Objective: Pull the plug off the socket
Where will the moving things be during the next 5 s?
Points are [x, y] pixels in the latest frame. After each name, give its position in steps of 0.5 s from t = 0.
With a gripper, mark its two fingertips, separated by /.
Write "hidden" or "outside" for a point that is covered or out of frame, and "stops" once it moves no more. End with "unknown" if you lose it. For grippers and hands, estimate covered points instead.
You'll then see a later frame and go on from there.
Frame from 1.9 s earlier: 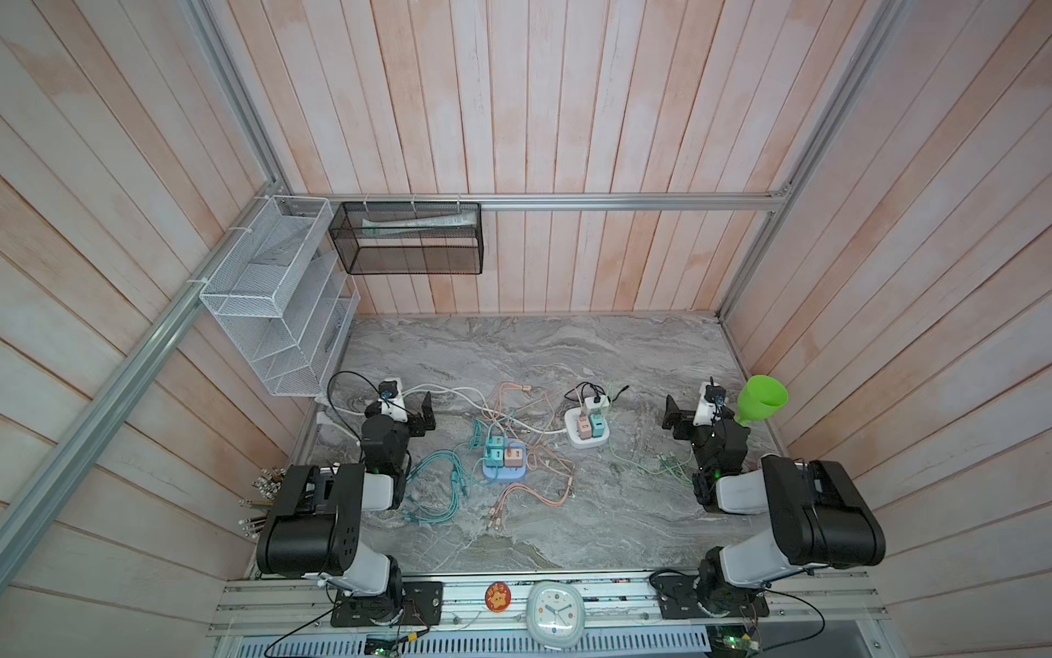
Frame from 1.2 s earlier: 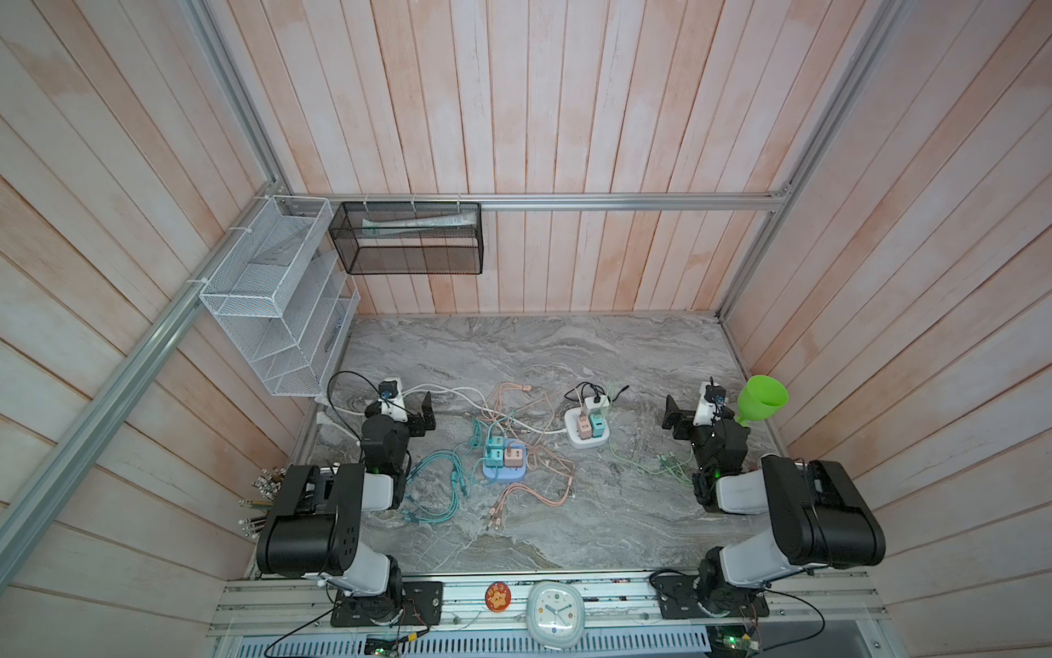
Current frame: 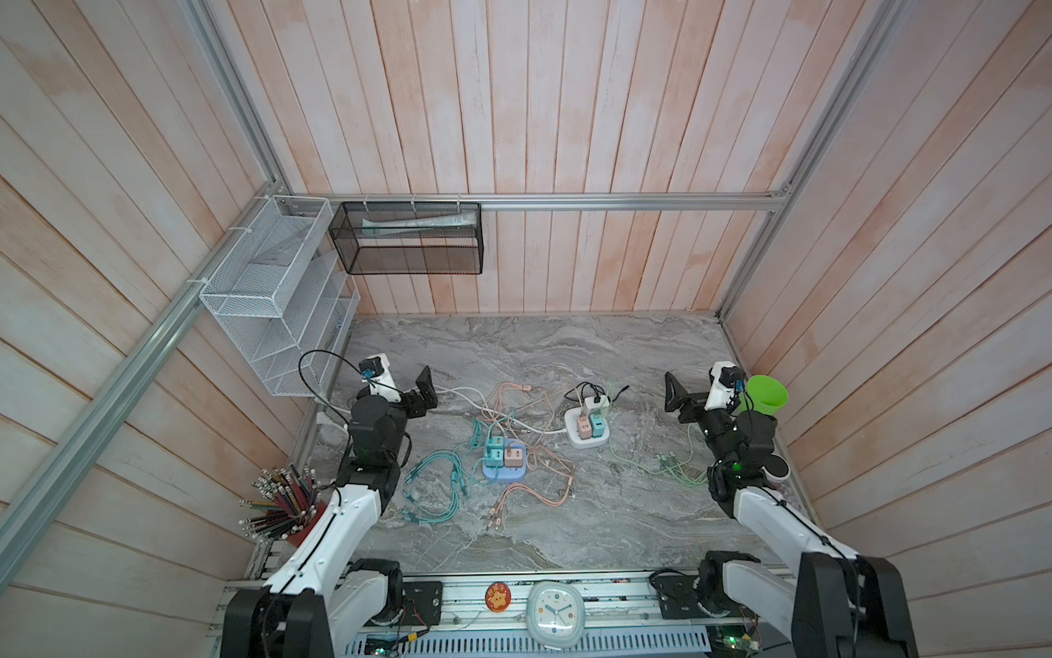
left gripper: [427, 365]/[403, 372] [461, 410]/[442, 415] [486, 448]/[468, 447] [494, 461]/[476, 456] [499, 457]/[481, 452] [499, 451]/[481, 447] [498, 447]/[480, 444] stops
right gripper: [667, 372]/[692, 378] [580, 448]/[600, 431] [533, 491]/[547, 464] [516, 486]/[528, 462] [515, 473]/[522, 453] [513, 467]/[518, 448] stops

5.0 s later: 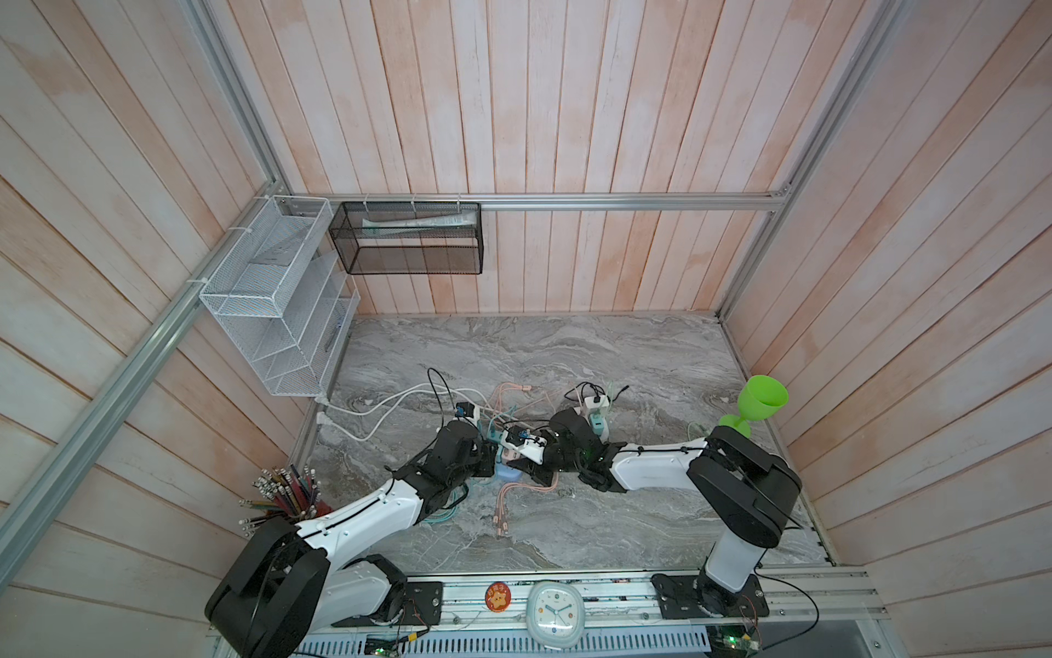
right gripper: [506, 462]/[511, 446] [505, 461]/[511, 446] [505, 459]/[512, 444] [507, 458]/[514, 443] [511, 457]/[518, 442] [510, 454]/[518, 441] [507, 455]/[515, 443] [509, 454]/[518, 442] [508, 451]/[516, 439] [508, 461]/[518, 448] [519, 471]/[528, 458]

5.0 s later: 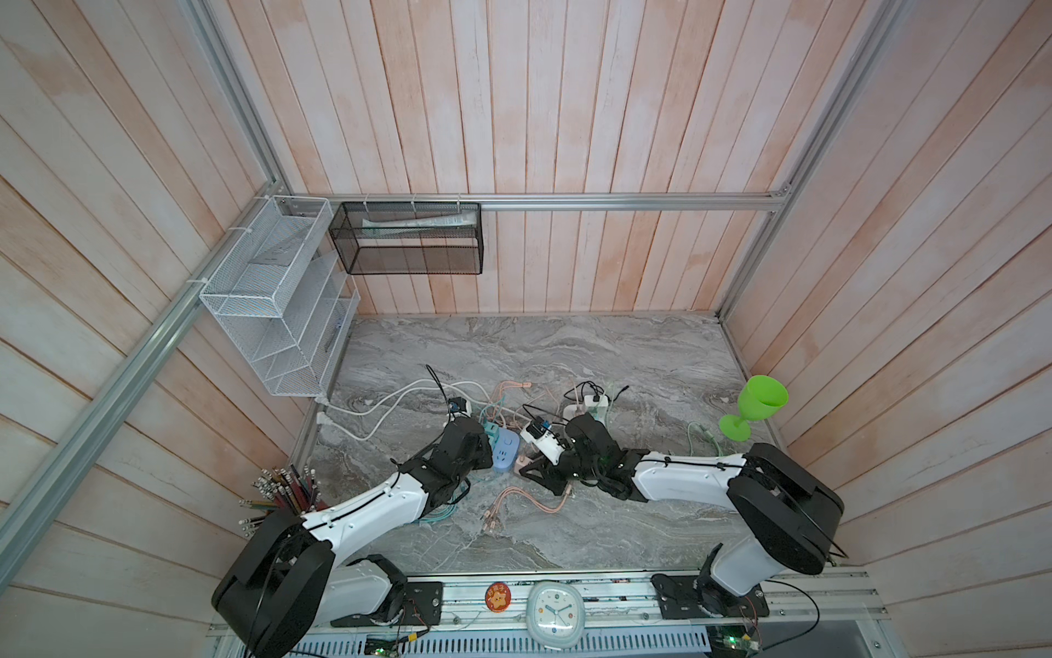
right gripper: [519, 472]/[529, 459] [524, 477]/[534, 465] [527, 476]/[540, 464] [526, 466]/[542, 453] [515, 449]/[529, 439] [511, 449]/[522, 436] [510, 452]/[519, 438] stops

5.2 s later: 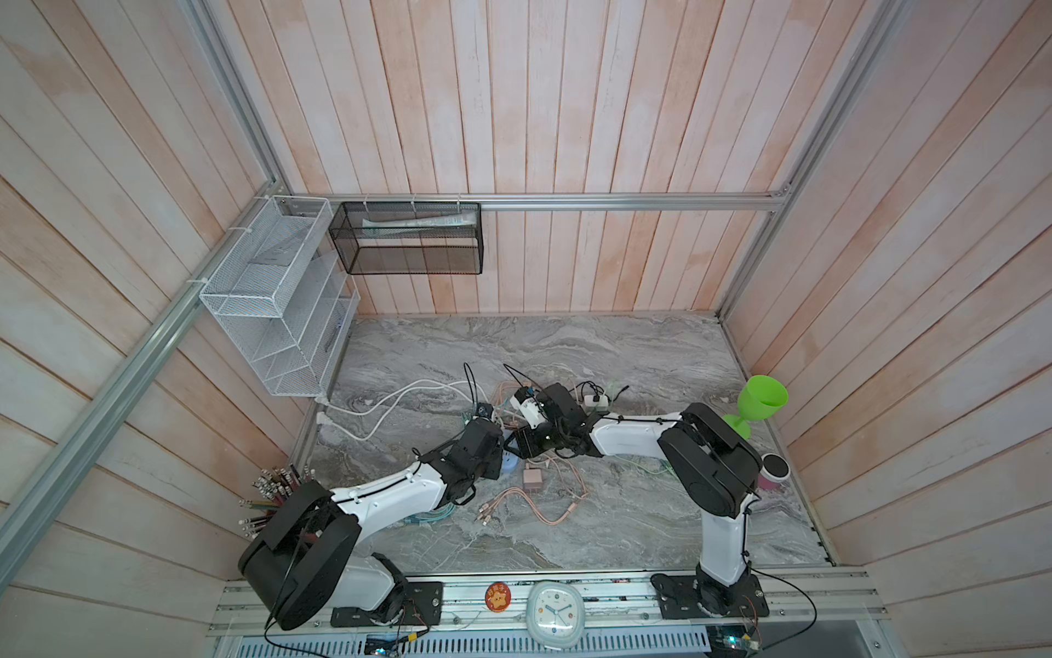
left gripper: [501, 446]/[485, 443] [505, 447]/[489, 444] [508, 447]/[491, 444] [510, 447]/[493, 444] [509, 447]/[493, 444] [508, 446]/[491, 443] [513, 439]/[496, 436] [496, 436]/[479, 434] [479, 433]/[462, 431] [467, 438]/[452, 433] [459, 445]/[445, 434]

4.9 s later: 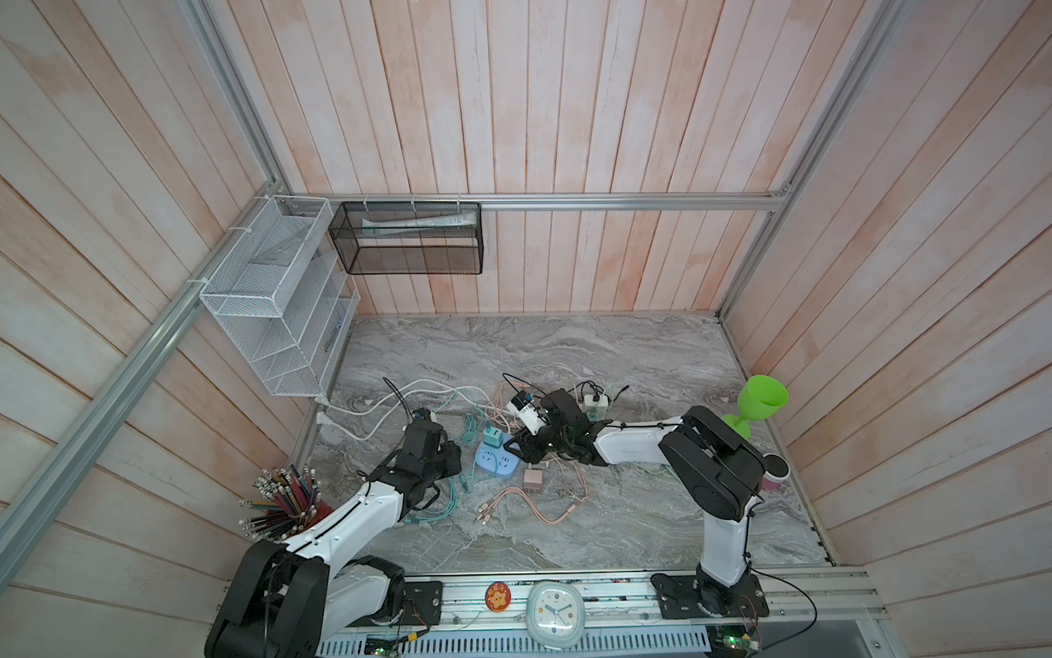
left gripper: [459, 444]/[445, 434] [462, 447]/[444, 433] [465, 438]/[445, 424] [478, 436]/[459, 426] [491, 434]/[472, 427] [502, 433]/[483, 428] stops

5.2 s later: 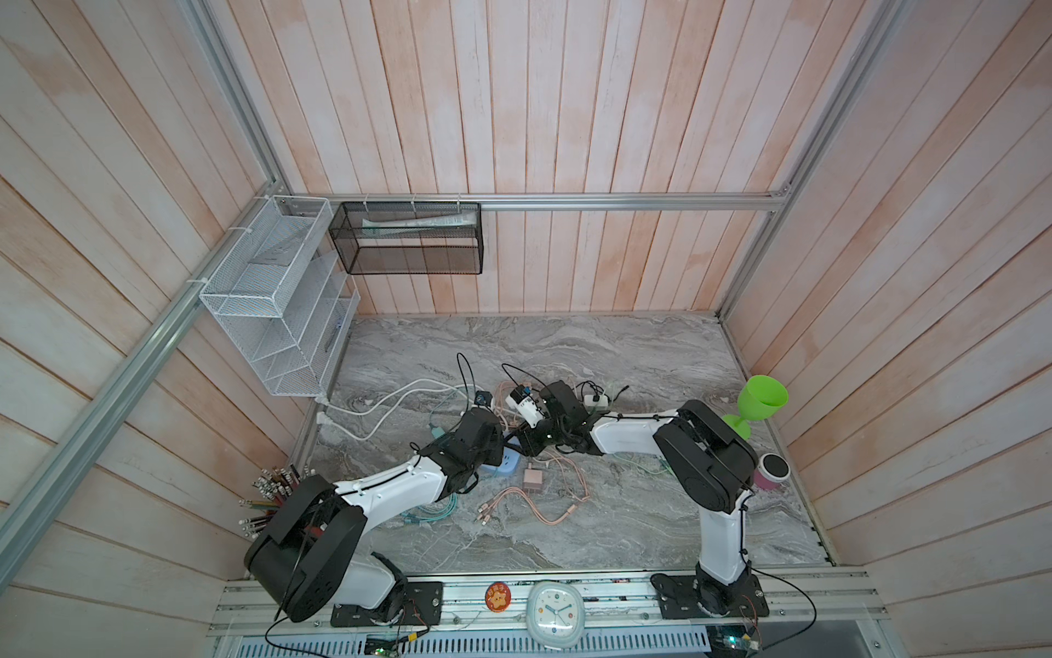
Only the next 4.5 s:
left gripper: [503, 436]/[487, 431] [507, 440]/[491, 435] [509, 441]/[493, 436] [509, 440]/[493, 435] [510, 437]/[494, 432] [501, 429]/[484, 425] [489, 424]/[474, 417] [478, 420]/[465, 411] [472, 415]/[458, 404] [480, 415]/[465, 402]
right gripper: [503, 443]/[513, 431] [505, 443]/[515, 431] [506, 443]/[515, 431] [506, 443]/[515, 431] [506, 444]/[515, 432] [502, 443]/[513, 431] [501, 443]/[513, 431] [504, 443]/[515, 431] [512, 440]/[523, 429] [536, 426]/[552, 417]

